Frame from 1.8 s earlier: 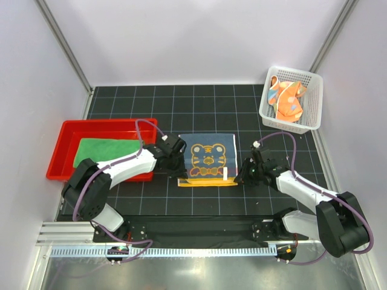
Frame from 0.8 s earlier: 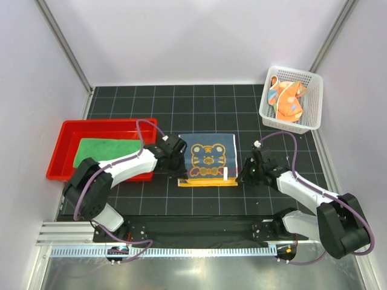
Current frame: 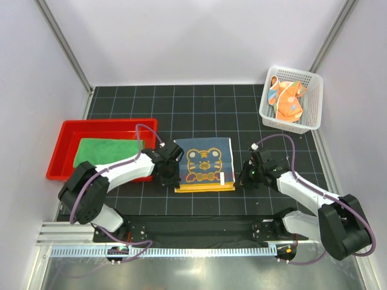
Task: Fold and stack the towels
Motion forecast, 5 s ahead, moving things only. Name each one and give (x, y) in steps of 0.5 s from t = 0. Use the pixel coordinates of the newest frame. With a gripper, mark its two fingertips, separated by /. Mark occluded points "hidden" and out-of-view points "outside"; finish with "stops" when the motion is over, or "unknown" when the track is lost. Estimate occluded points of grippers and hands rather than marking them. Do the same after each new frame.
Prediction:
blue tiger-print towel: (204, 165) (204, 165) (201, 170) (201, 170) (200, 176) (203, 168) (205, 159) (201, 159) (199, 161) (199, 162) (197, 166)
robot's left gripper: (178, 187)/(178, 187) (183, 177)/(183, 177) (177, 194)/(177, 194) (180, 186)/(180, 186) (177, 202)/(177, 202) (178, 202)/(178, 202) (186, 181)/(186, 181) (177, 169)/(177, 169) (174, 187)/(174, 187) (173, 184)/(173, 184) (170, 192)/(170, 192)
robot's right gripper: (235, 185)/(235, 185) (232, 172)/(232, 172) (234, 188)/(234, 188) (233, 182)/(233, 182) (234, 193)/(234, 193) (233, 193)/(233, 193) (231, 179)/(231, 179) (228, 162)/(228, 162) (229, 182)/(229, 182) (230, 181)/(230, 181) (229, 188)/(229, 188)

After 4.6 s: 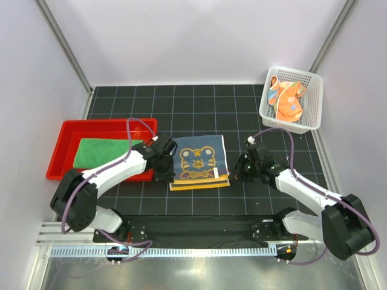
robot's left gripper: (172, 181)/(172, 181) (170, 193)/(170, 193) (166, 197)/(172, 196) (169, 143)/(181, 144) (168, 138)/(176, 140) (168, 140)/(175, 142) (171, 135)/(177, 138) (174, 140)/(177, 142) (177, 136)/(177, 136) (176, 135)/(176, 135) (175, 146)/(175, 146)
robot's right gripper: (229, 178)/(229, 178) (228, 188)/(228, 188) (228, 187)/(232, 188) (214, 139)/(223, 139) (216, 143)/(222, 141) (218, 142)/(218, 142) (224, 141)/(224, 141) (226, 141)/(226, 141) (231, 137)/(231, 137) (233, 137)/(233, 137) (234, 148)/(234, 148)

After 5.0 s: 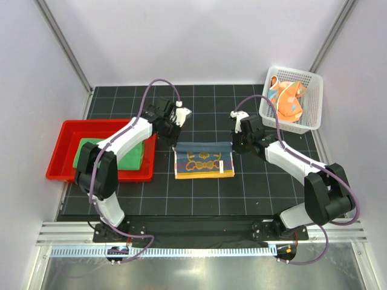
robot's left gripper: (175, 146)/(175, 146) (175, 156)/(175, 156) (175, 161)/(175, 161) (175, 165)/(176, 165) (172, 168)/(177, 171) (179, 173)/(183, 174) (179, 165)/(185, 166) (173, 170)/(181, 171) (172, 174)/(178, 174) (175, 174)/(175, 174) (176, 170)/(176, 170)
robot's right gripper: (234, 147)/(234, 147) (234, 156)/(234, 156) (234, 160)/(234, 160) (234, 165)/(234, 165) (234, 170)/(239, 171) (226, 166)/(229, 167) (225, 167)/(228, 167) (226, 161)/(233, 164) (230, 169)/(237, 171) (232, 170)/(234, 171) (234, 169)/(234, 169)

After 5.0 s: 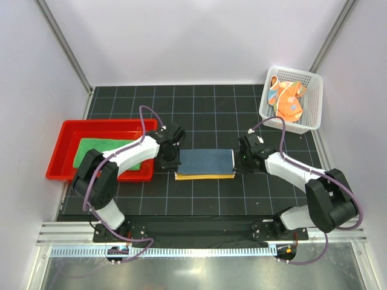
robot's left gripper: (176, 171)/(176, 171) (174, 181)/(174, 181) (171, 176)/(181, 175) (172, 168)/(183, 167) (172, 171)/(183, 169) (175, 170)/(185, 168) (179, 149)/(189, 148) (188, 162)/(188, 162) (177, 152)/(187, 152) (174, 167)/(185, 167) (181, 166)/(187, 165)
robot's right gripper: (234, 170)/(234, 170) (236, 171)/(236, 171) (236, 173)/(239, 174) (222, 163)/(226, 164) (220, 167)/(223, 168) (222, 167)/(225, 168) (223, 164)/(226, 165) (229, 160)/(229, 161) stops

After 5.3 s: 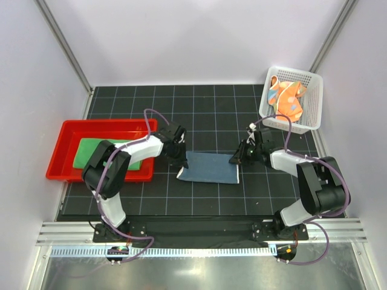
blue tiger-print towel: (209, 167) (190, 162) (151, 147) (133, 146) (123, 147) (124, 149) (121, 148) (117, 151) (113, 152) stops
robot's left gripper: (187, 167)/(187, 167) (170, 155)/(171, 155) (129, 142)/(129, 142) (106, 138)/(106, 138) (102, 141)/(102, 141) (107, 142)/(107, 142) (97, 142)/(97, 142) (80, 148)/(93, 150) (102, 137)/(120, 132) (175, 140)/(194, 144) (182, 143)/(199, 146)
robot's right gripper: (230, 161)/(232, 162) (226, 147)/(240, 152) (226, 150)/(240, 155) (225, 151)/(240, 156) (225, 151)/(240, 157) (225, 153)/(240, 158) (225, 154)/(241, 159) (225, 155)/(240, 161) (230, 142)/(246, 148) (278, 87)/(294, 97) (275, 96)/(287, 105)

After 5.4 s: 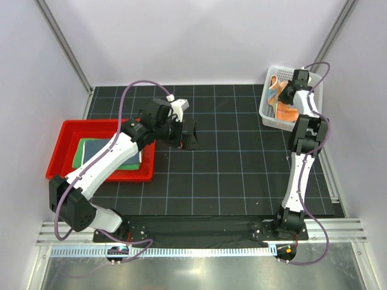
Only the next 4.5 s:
orange polka-dot towel: (286, 99) (264, 125) (234, 160) (230, 172) (229, 181) (223, 178) (217, 176) (218, 179) stops
robot's left gripper: (181, 142)/(199, 146) (176, 133)/(193, 138) (168, 134)/(187, 138) (173, 145)/(191, 147) (198, 152)/(213, 152) (215, 160)/(215, 160) (220, 192)/(222, 192) (215, 149)/(229, 151) (193, 151)/(205, 152) (197, 149)/(206, 150)
robot's right gripper: (279, 98)/(279, 98) (294, 55)/(294, 55) (237, 123)/(237, 124) (239, 154)/(251, 158) (245, 150)/(254, 156) (227, 124)/(227, 124) (232, 142)/(241, 144) (240, 145)/(252, 153) (244, 166)/(253, 172) (245, 167)/(253, 172)

